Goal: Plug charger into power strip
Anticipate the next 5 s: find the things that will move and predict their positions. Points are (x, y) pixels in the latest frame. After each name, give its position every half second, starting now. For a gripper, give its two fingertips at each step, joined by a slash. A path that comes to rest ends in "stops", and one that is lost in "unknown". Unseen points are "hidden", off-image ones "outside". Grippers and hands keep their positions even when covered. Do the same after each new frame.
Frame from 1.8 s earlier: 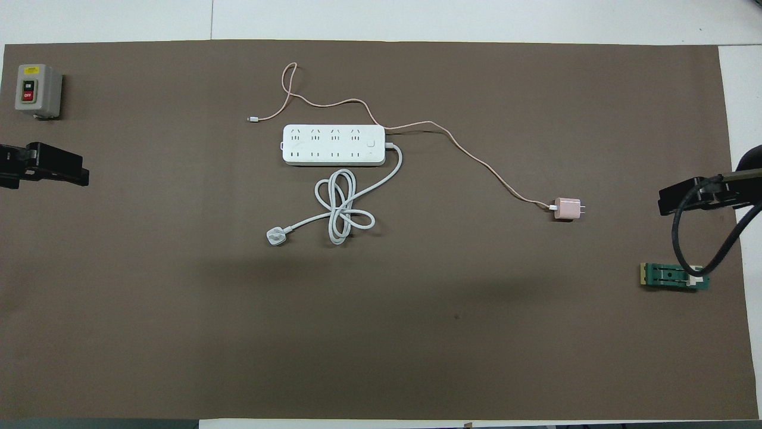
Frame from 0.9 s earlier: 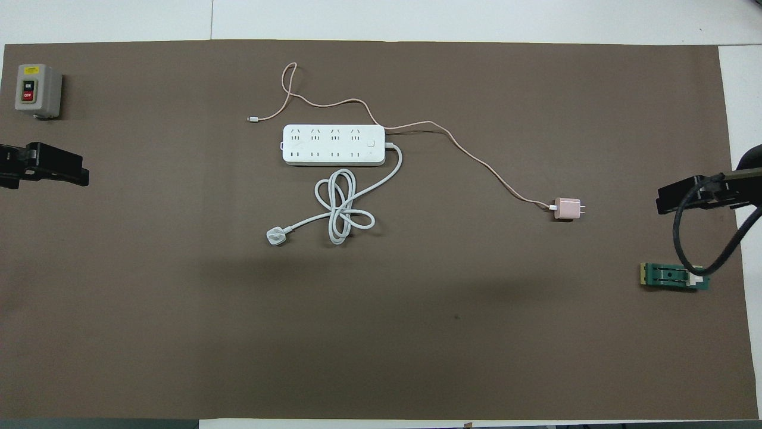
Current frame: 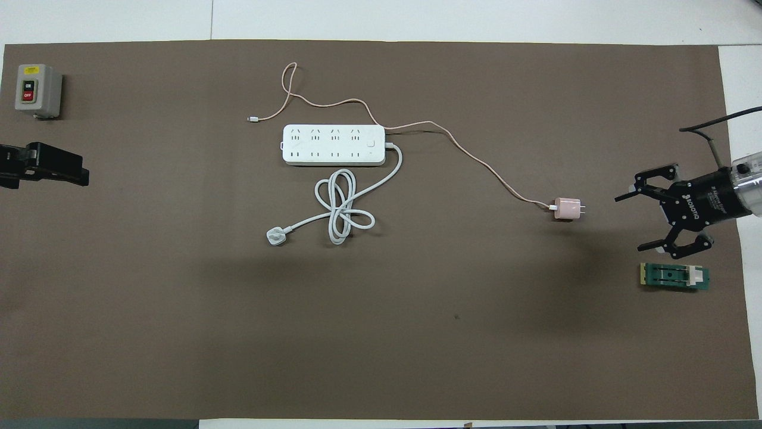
pink charger with cable: (568, 209) (568, 209) (568, 209) (566, 210) (554, 197) (487, 156) (391, 153) (334, 168) (324, 173) stops
robot's left gripper: (81, 178)/(14, 181) (81, 178)/(14, 181) (82, 178)/(16, 181) (114, 167)/(58, 173) (153, 137)/(129, 161) (187, 117)/(185, 145) (234, 126)/(243, 153) (287, 157)/(294, 169) (306, 174)/(312, 186) (312, 169)/(319, 182) (320, 164)/(324, 174)
robot's right gripper: (637, 245)/(615, 201) (596, 239)/(583, 199) (580, 230)/(569, 191) (570, 225)/(563, 196) (562, 213)/(556, 193) (491, 166)/(486, 141) (386, 167)/(385, 141) (338, 183)/(337, 157) (331, 187)/(330, 161) stops

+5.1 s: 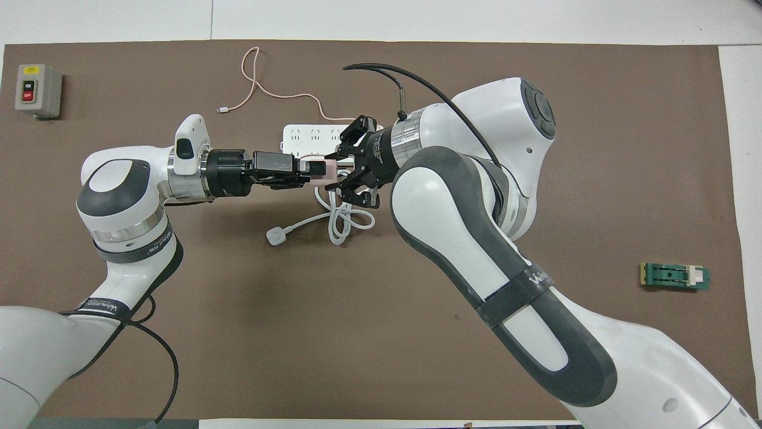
pink charger with cable: (323, 172) (311, 166) (254, 148) (191, 139) (218, 103) (256, 105) (275, 130) (278, 141) hidden hidden hidden
robot's left gripper: (323, 165)/(326, 173) (325, 168)/(326, 172) (258, 146)/(257, 148) (194, 142)/(187, 138) (210, 101)/(201, 89) (264, 109)/(257, 96) (275, 139)/(270, 126) (278, 149)/(273, 137) (288, 150)/(283, 138) stops
robot's right gripper: (331, 186)/(330, 160) (331, 186)/(330, 158) (394, 150)/(397, 97) (531, 156)/(504, 107) (664, 146)/(603, 143) (717, 185)/(648, 192) (717, 192)/(650, 198) (714, 192)/(647, 199) (704, 193)/(639, 199) stops

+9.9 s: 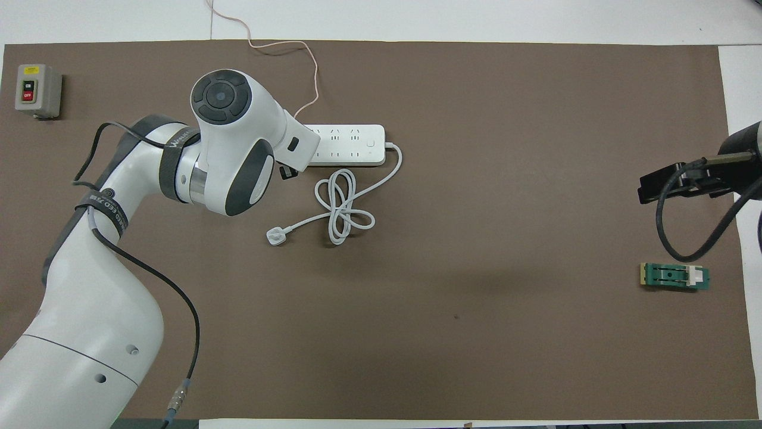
robot's left gripper: (294, 156)/(290, 144) (293, 156)/(290, 144) (293, 156)/(290, 143) (289, 147)/(286, 134) (286, 141)/(283, 129) (297, 149)/(294, 136) (297, 151)/(295, 138) (292, 153)/(290, 140) stops

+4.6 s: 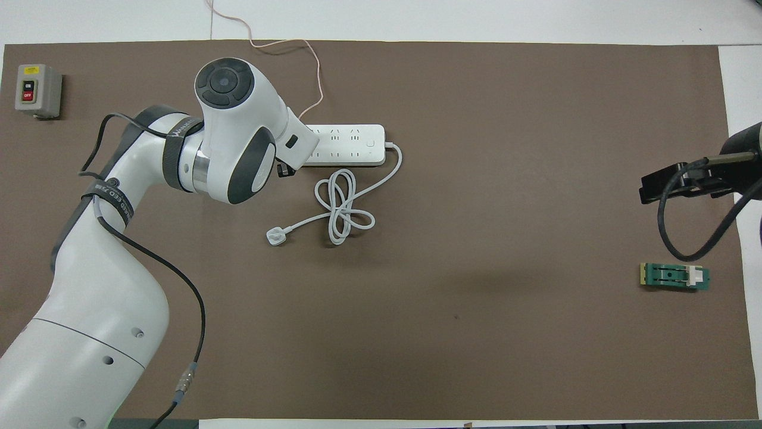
robot's left gripper: (294, 157)/(292, 145) (294, 157)/(292, 145) (294, 157)/(292, 145) (294, 157)/(292, 145) (294, 158)/(293, 145) (294, 158)/(293, 145) (294, 158)/(293, 145) (294, 158)/(293, 145) (295, 158)/(294, 145) (295, 158)/(294, 145) (299, 165)/(294, 129)

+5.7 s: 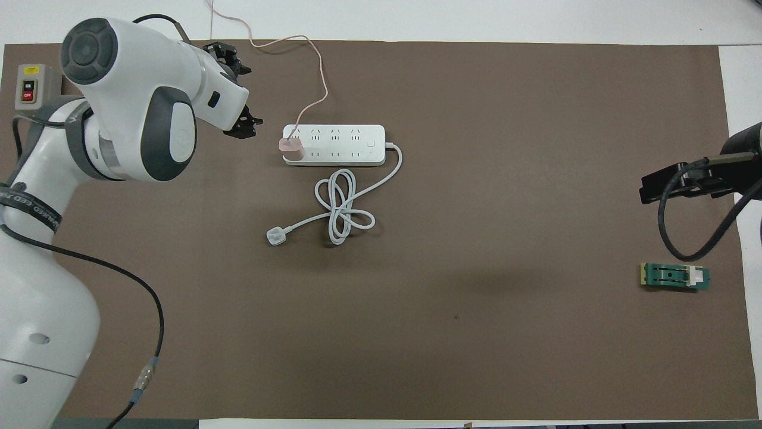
robot's left gripper: (255, 119)/(243, 72) (215, 123)/(201, 72) (155, 147)/(124, 97) (82, 178)/(25, 162) (38, 191)/outside (19, 191)/outside (52, 201)/outside (61, 205)/outside (65, 203)/(1, 215) (88, 203)/(24, 211) (89, 201)/(25, 208)

